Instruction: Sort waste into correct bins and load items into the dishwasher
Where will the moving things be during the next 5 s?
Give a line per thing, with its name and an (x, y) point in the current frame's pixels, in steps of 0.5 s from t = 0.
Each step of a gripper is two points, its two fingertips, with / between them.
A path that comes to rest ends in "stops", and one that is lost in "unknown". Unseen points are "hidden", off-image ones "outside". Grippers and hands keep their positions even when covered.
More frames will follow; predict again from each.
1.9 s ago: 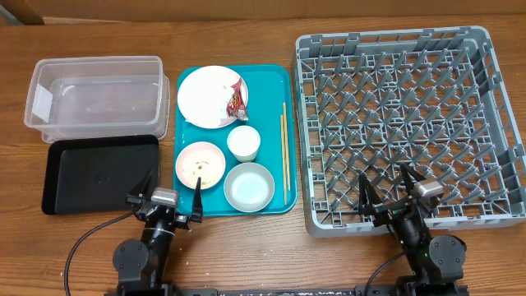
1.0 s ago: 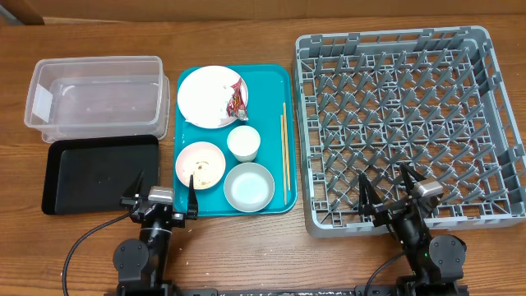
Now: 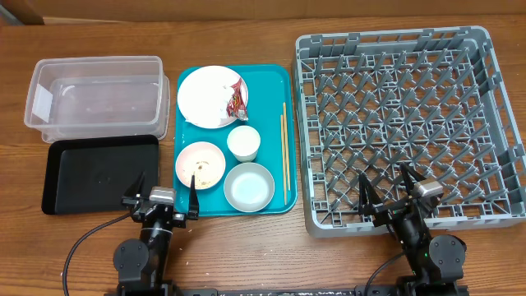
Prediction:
red foil wrapper: (236, 100) (236, 100) (236, 100) (236, 100) (236, 100) (236, 100) (235, 102) (226, 106) (214, 82) (133, 78) (136, 84)
crumpled white napkin: (208, 103) (208, 103) (208, 103) (208, 103) (208, 103) (208, 103) (208, 103) (207, 105) (196, 84) (112, 86) (95, 104)
robot's left gripper: (148, 170)/(193, 177) (156, 169)/(200, 180) (154, 167)/(199, 178) (148, 164)/(195, 176) (146, 113)/(195, 129) (185, 69)/(227, 80) (205, 88)/(239, 86) (219, 101)/(224, 100) (209, 69)/(209, 69) (111, 73)/(123, 67) (95, 92)/(129, 73)
robot's right gripper: (361, 175)/(401, 163) (362, 174)/(402, 162) (363, 173)/(403, 161) (369, 172)/(412, 158) (378, 151)/(426, 138) (360, 122)/(402, 118) (348, 125)/(386, 122) stops

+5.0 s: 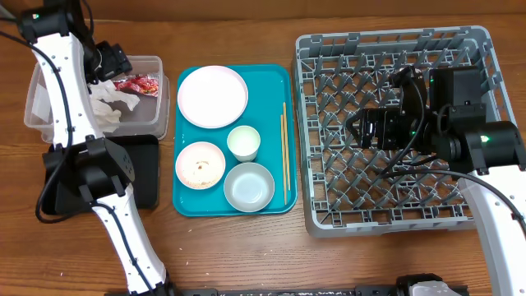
white cup: (243, 143) (243, 143) (243, 143) (243, 143) (247, 131) (252, 116) (263, 102) (279, 95) (302, 96) (328, 127) (344, 183)
robot's left gripper: (95, 92)/(129, 73) (115, 79)/(160, 66) (201, 119)/(237, 121) (215, 134)/(237, 137) (228, 136)/(233, 137) (238, 127)/(238, 127) (247, 94)/(247, 94) (264, 99)/(264, 99) (264, 101)/(264, 94) (235, 112)/(247, 108) (203, 118)/(222, 115)
robot's right gripper: (348, 125)/(386, 121) (347, 128)/(386, 125) (347, 128)/(385, 125) (347, 128)/(385, 125) (347, 128)/(385, 125) (339, 121)/(374, 116) (309, 104)/(324, 95) (274, 112)/(283, 99) (283, 103)/(290, 95) (339, 137)/(362, 143) (338, 189)/(366, 192)

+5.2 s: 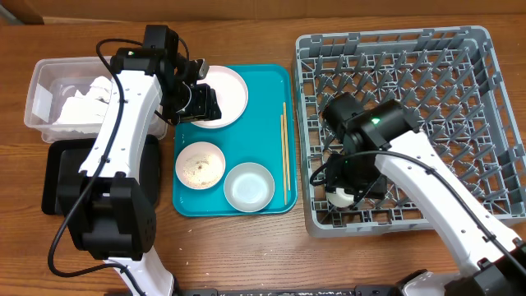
white cup: (341, 192) (331, 206) stops
small pink bowl: (201, 165) (201, 165) (201, 165) (201, 165) (200, 166) (194, 165) (174, 153) (141, 146) (133, 153) (128, 146) (122, 149)
white rice: (201, 169) (201, 169) (201, 169) (201, 169) (200, 169) (194, 168) (173, 156) (138, 150) (128, 170) (126, 183) (127, 183)
robot's left gripper: (202, 118)/(220, 115) (200, 118)/(220, 116) (193, 119)/(214, 117) (212, 146)/(229, 144) (220, 163)/(228, 161) (222, 165)/(222, 165) (204, 146)/(204, 146) (160, 135)/(160, 135) (130, 144)/(130, 144) (117, 134)/(117, 134) (105, 137)/(105, 136)
robot's right gripper: (333, 191)/(361, 194) (324, 193)/(363, 197) (312, 163)/(351, 167) (312, 159)/(352, 163) stops

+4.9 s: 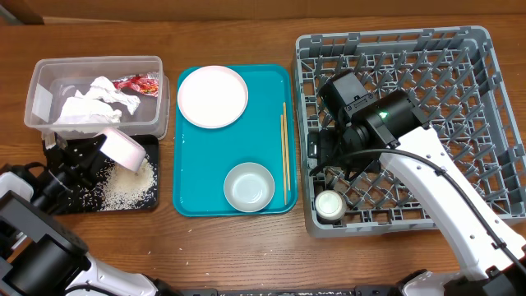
small pink bowl: (122, 149) (121, 150) (126, 145) (166, 130) (199, 153) (200, 159) (200, 158) (200, 158) (200, 158) (200, 158) hidden
robot's left gripper: (105, 136)/(105, 136) (106, 138)/(106, 138) (113, 137)/(113, 137) (199, 126)/(199, 126) (221, 158)/(221, 158) (219, 145)/(237, 147) (228, 146)/(244, 150) (218, 143)/(235, 145) (208, 148)/(226, 148) (220, 181)/(233, 179) (195, 175)/(211, 170)
robot's right gripper: (312, 161)/(352, 162) (313, 161)/(352, 162) (312, 160)/(352, 162) (312, 160)/(352, 161) (312, 159)/(351, 160) (311, 158)/(350, 159) (297, 148)/(335, 149) (280, 147)/(318, 147) (279, 146)/(316, 146) (278, 148)/(314, 148) (265, 144)/(299, 143)

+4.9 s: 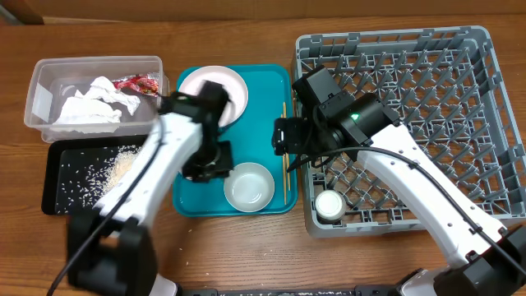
grey bowl: (249, 187) (249, 187) (249, 184) (251, 182) (287, 124) (327, 56) (348, 25) (341, 48) (331, 68) (323, 85) hidden
robot's left gripper: (210, 181)/(222, 178) (156, 168)/(175, 160) (113, 162)/(135, 149) (101, 165)/(139, 141) stops
robot's right gripper: (273, 143)/(309, 143) (261, 169)/(284, 167) (270, 178)/(276, 177) (275, 180)/(275, 180) (305, 110)/(305, 110) (369, 54)/(369, 54) (358, 41)/(358, 41) (359, 62)/(359, 62) (329, 74)/(346, 73) (299, 89)/(328, 85) (239, 122)/(264, 120)

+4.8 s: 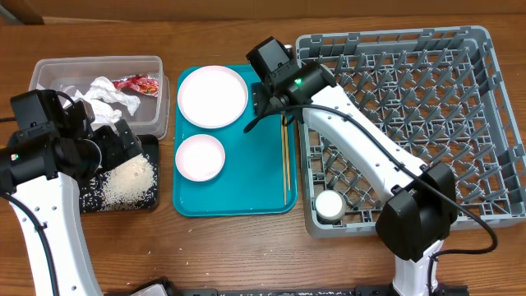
small pink bowl: (200, 158) (201, 157) (203, 157) (212, 159) (222, 162) (279, 130) (353, 86) (403, 57) (405, 61) (406, 66) hidden
robot's right gripper: (258, 102)/(287, 98) (222, 147)/(244, 145) (227, 158)/(239, 158) (230, 159)/(239, 159) (240, 163)/(240, 163) (308, 104)/(308, 104) (397, 90)/(398, 90) (427, 83)/(428, 83) (436, 81)/(436, 81) (431, 81)/(431, 81) (418, 74)/(418, 73)

